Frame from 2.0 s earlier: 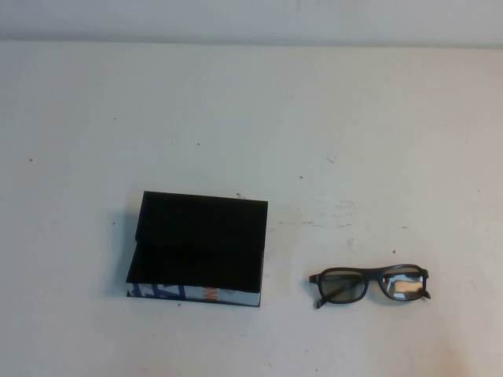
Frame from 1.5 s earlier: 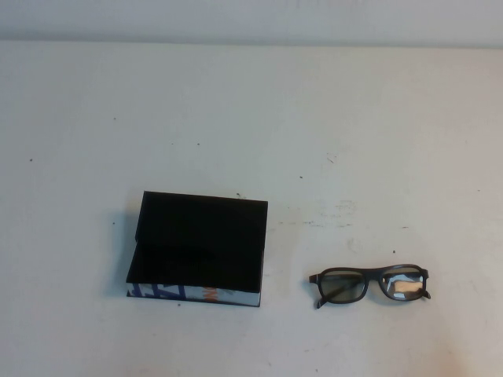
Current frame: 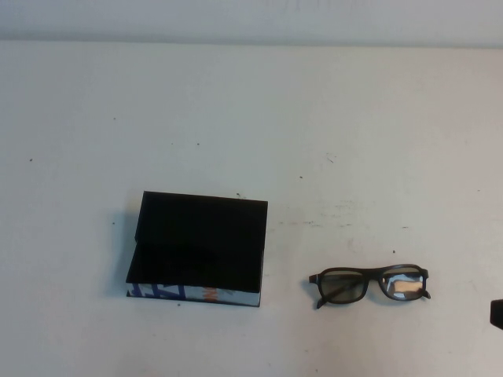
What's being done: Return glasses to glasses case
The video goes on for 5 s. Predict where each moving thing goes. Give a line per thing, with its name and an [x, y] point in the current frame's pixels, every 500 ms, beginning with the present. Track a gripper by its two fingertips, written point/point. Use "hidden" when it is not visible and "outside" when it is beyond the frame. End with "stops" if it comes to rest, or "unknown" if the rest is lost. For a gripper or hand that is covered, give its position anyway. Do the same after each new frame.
black-framed glasses: [369, 285] [369, 285] [369, 285] [369, 285] [369, 285] [370, 287] [371, 290] [371, 290] [371, 288] [370, 283] [331, 270]
robot's right gripper: outside [403, 298]/[403, 298] [377, 284]/[377, 275] [375, 277]/[372, 255] [374, 290]/[370, 269] [374, 291]/[370, 274] [374, 288]/[372, 280] [374, 290]/[372, 279] [374, 295]/[371, 281] [378, 296]/[376, 290] [297, 241]/[297, 236]

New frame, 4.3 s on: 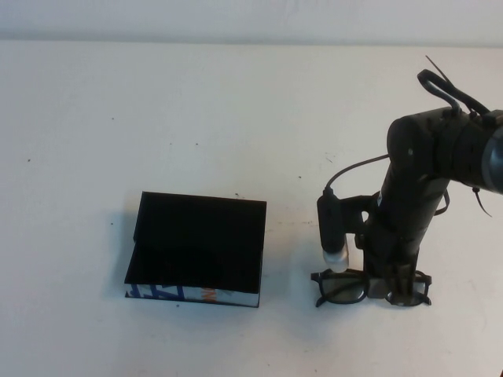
black-framed glasses: [371, 287] [368, 276] [277, 260] [203, 249] [199, 253] [193, 252] [192, 251] [194, 250] [196, 253] [197, 261] [197, 264]
robot's right gripper: [374, 294]/[371, 280] [368, 282]/[367, 278] [221, 244]/[221, 239] [202, 255]/[202, 251] [196, 256]/[196, 252] [191, 248]/[192, 244] [188, 263]/[189, 259] [189, 259]/[190, 256] [197, 266]/[198, 263] [195, 270]/[196, 267] [195, 264]/[196, 261]

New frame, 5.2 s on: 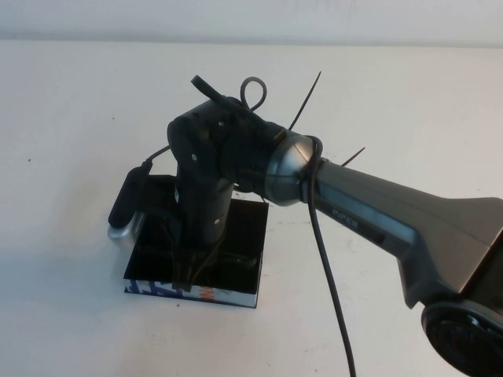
robot's left gripper: outside outside outside outside outside outside outside outside [96, 284]/[96, 284] [172, 288]/[172, 288] [186, 296]/[186, 296]
robot's right gripper: [192, 264]/[193, 261] [192, 269]/[193, 266] [194, 272]/[197, 259] [198, 258]/[202, 242] [207, 222]/[213, 207] [271, 162]/[271, 162] [258, 166]/[258, 166] [255, 177]/[255, 177] [255, 176]/[255, 176] [245, 155]/[245, 155] [227, 167]/[227, 167]

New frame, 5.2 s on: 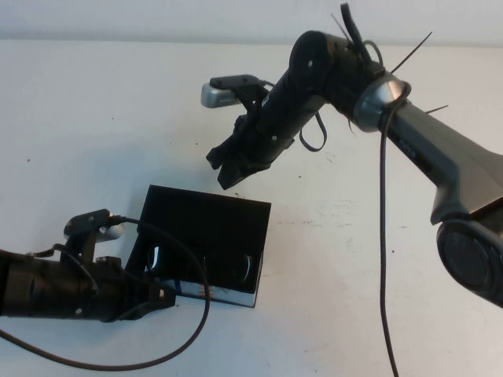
black patterned glasses case: [199, 246] [198, 247] [197, 247] [196, 248] [193, 252] [191, 265] [191, 269] stops
robot's left gripper: [190, 297]/[190, 297] [191, 297]/[191, 297] [191, 296]/[191, 296] [192, 296]/[192, 296] [191, 295]/[191, 295] [160, 285]/[160, 285] [104, 227]/[104, 227] [34, 265]/[34, 265] outside outside outside
robot's right gripper: [225, 181]/[225, 181] [221, 185]/[221, 185] [219, 189]/[219, 189] [217, 204]/[217, 204] [207, 215]/[207, 215] [200, 248]/[200, 248] [211, 271]/[211, 271] [212, 275]/[212, 275] [211, 251]/[211, 251] [267, 225]/[267, 225] [370, 302]/[370, 302]

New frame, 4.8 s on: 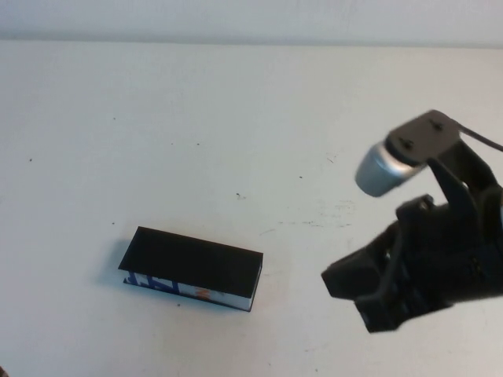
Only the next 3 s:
robot's right gripper: [329, 276]/[329, 276] [418, 372]/[418, 372] outside outside outside stops

